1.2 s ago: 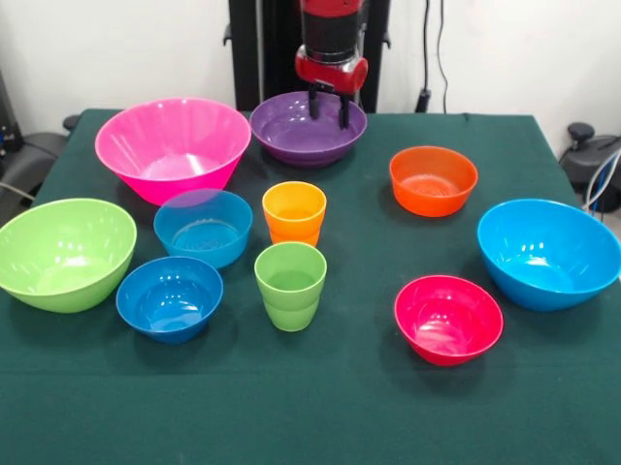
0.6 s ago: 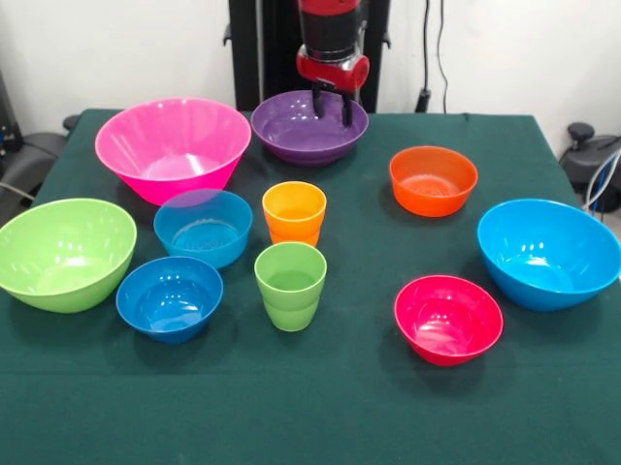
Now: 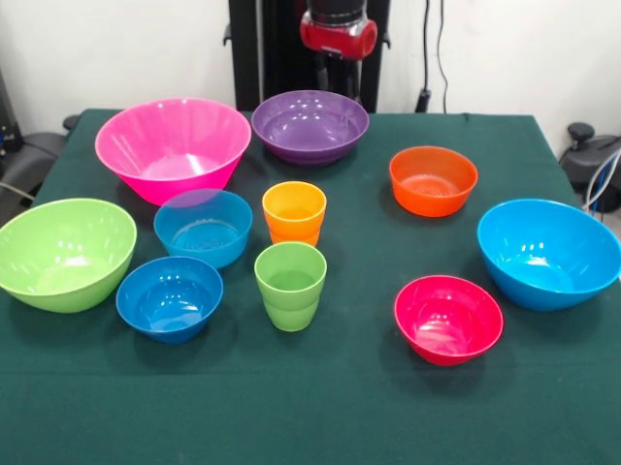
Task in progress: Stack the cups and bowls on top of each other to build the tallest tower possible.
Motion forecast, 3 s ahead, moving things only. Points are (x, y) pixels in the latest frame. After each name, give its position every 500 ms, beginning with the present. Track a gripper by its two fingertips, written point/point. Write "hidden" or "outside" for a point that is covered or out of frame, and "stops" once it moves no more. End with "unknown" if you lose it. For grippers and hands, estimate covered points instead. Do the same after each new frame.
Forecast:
gripper: (351, 99)/(329, 93) (348, 92)/(325, 86) (352, 93)/(330, 87) (371, 96)/(348, 91) (386, 99)/(363, 95) (388, 110)/(364, 106) (374, 127)/(350, 122)

